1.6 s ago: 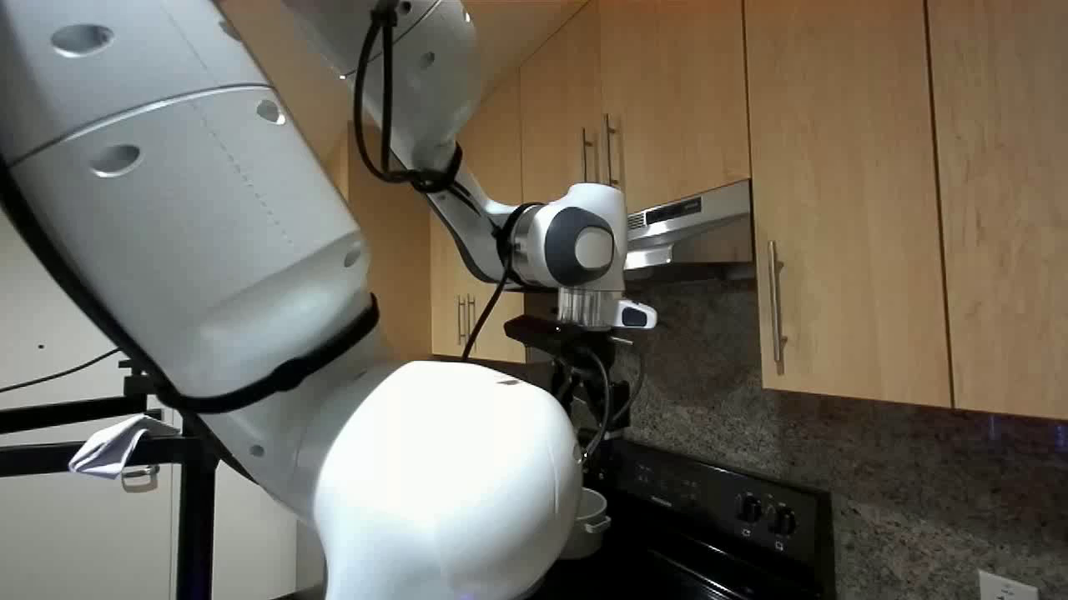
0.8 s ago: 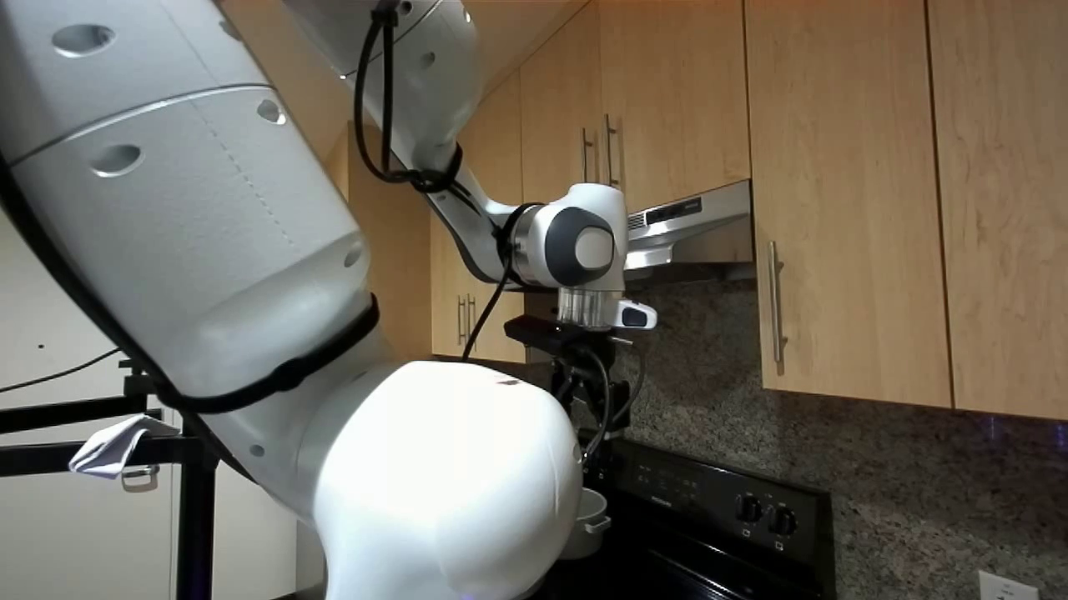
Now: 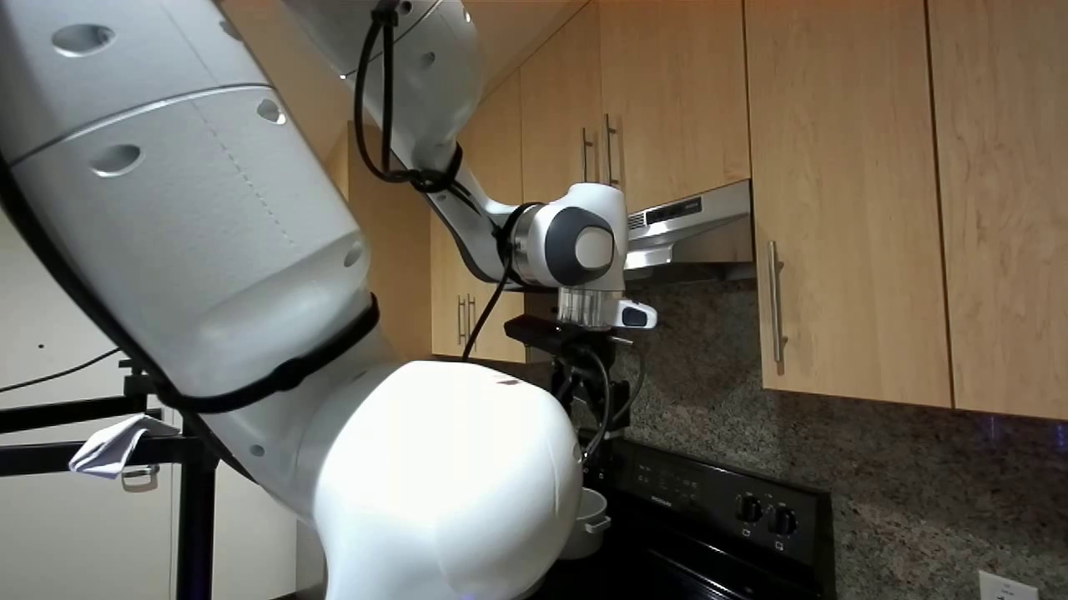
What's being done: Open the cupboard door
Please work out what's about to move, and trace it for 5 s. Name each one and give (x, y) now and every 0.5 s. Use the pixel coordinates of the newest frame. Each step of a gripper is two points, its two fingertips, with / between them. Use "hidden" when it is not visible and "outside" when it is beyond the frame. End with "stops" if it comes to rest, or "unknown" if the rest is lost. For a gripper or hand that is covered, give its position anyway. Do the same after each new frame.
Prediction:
gripper: (603, 454)/(566, 430) (613, 437)/(579, 415) (649, 414)/(615, 394) (732, 377)/(689, 367) (748, 337)/(703, 334) (745, 313)/(708, 317) (741, 314)/(707, 318) (759, 315)/(726, 324) (789, 300)/(755, 315) (803, 314)/(767, 325) (816, 309)/(783, 320)

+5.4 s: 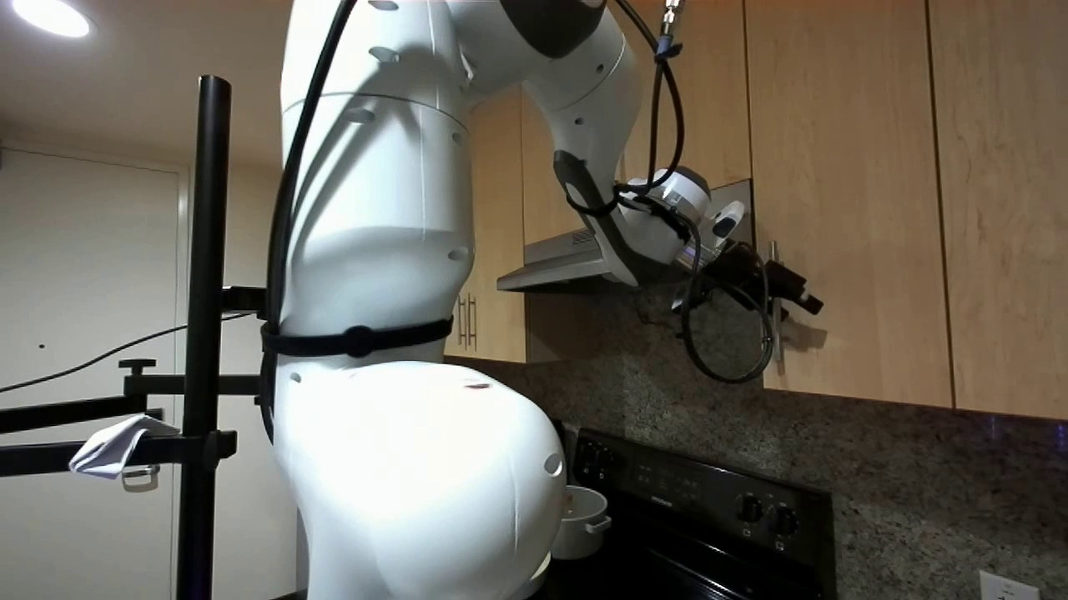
gripper: (819, 308)/(789, 316) (821, 310)/(795, 314) (819, 317)/(794, 311) (817, 320)/(792, 311) (817, 318)/(788, 311) (808, 314)/(766, 311) (852, 310)/(790, 320) (857, 280)/(793, 298) (844, 313)/(787, 329) (811, 309)/(766, 320) (798, 330)/(760, 333)

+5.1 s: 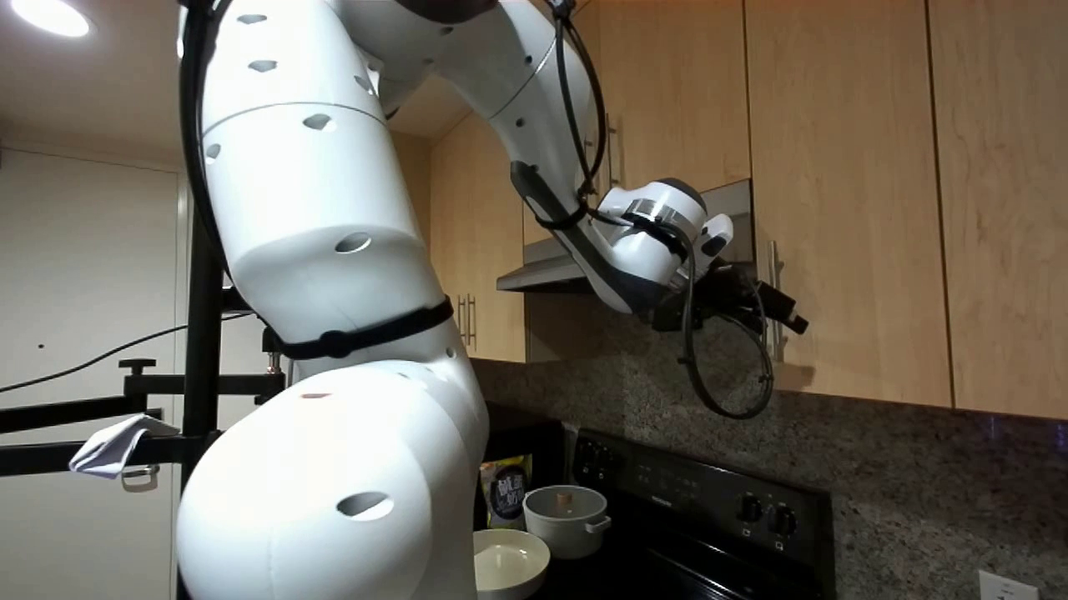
gripper: (802, 328)/(766, 329) (809, 317)/(774, 318) (829, 317)/(794, 319) (833, 319)/(798, 320) (833, 321)/(799, 320) (832, 321)/(798, 319) (827, 320)/(792, 318) (825, 323)/(787, 318) (825, 321)/(784, 317) (831, 316)/(782, 316) (849, 309)/(789, 315)

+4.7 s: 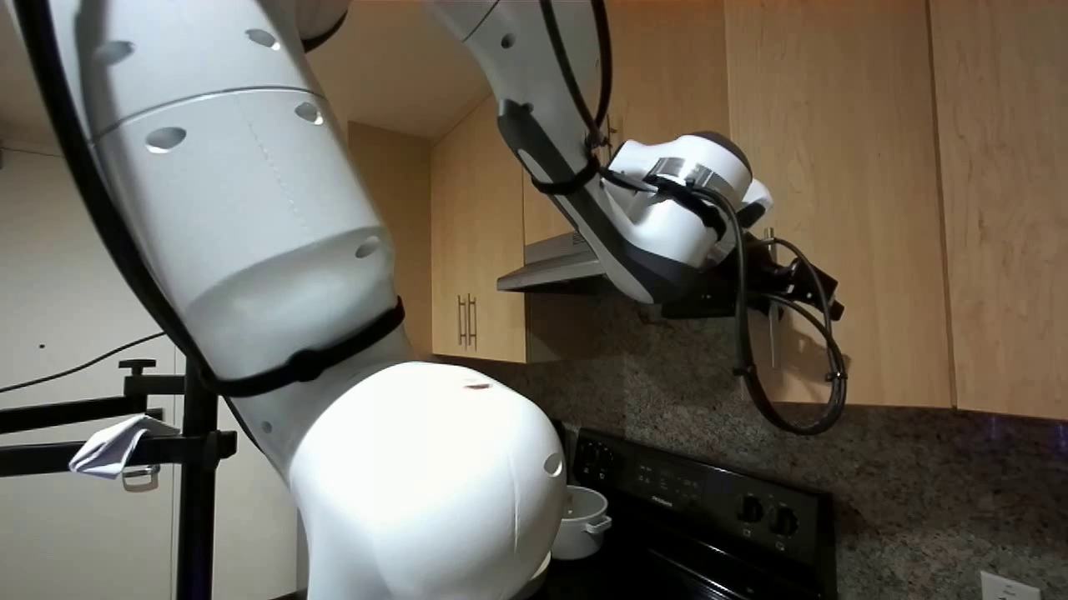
wooden cupboard door with metal handle: (838, 202) (836, 203) (843, 204) (851, 206) stops
gripper: (837, 314)/(783, 316) (853, 307)/(790, 315) (868, 302)/(797, 314) (927, 290)/(836, 313) (1024, 249)/(901, 286) (987, 241)/(863, 280) (840, 226)/(748, 268) (719, 230)/(652, 262) (705, 233)/(646, 259) (734, 225)/(680, 246) (770, 219)/(720, 240)

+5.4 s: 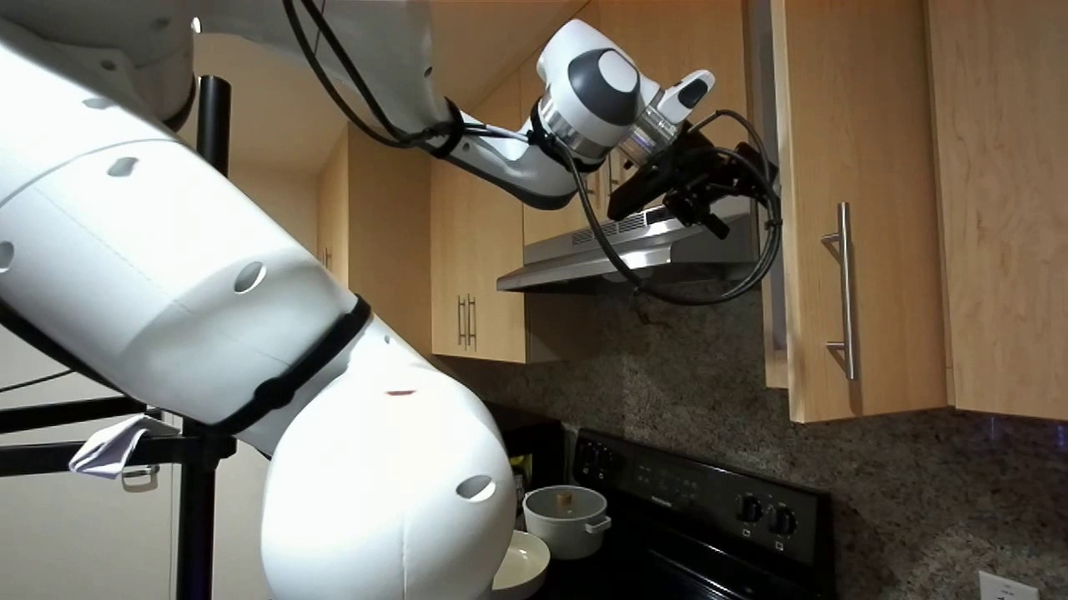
gripper: (780, 212)/(729, 233) (798, 199)/(745, 221) (826, 186)/(764, 210) (812, 212)/(745, 230) (800, 255)/(732, 262) (819, 282)/(748, 280) (811, 295)/(742, 287) (785, 342)/(721, 328) (749, 417)/(688, 397) (742, 441)/(681, 418) (743, 439)/(682, 417)

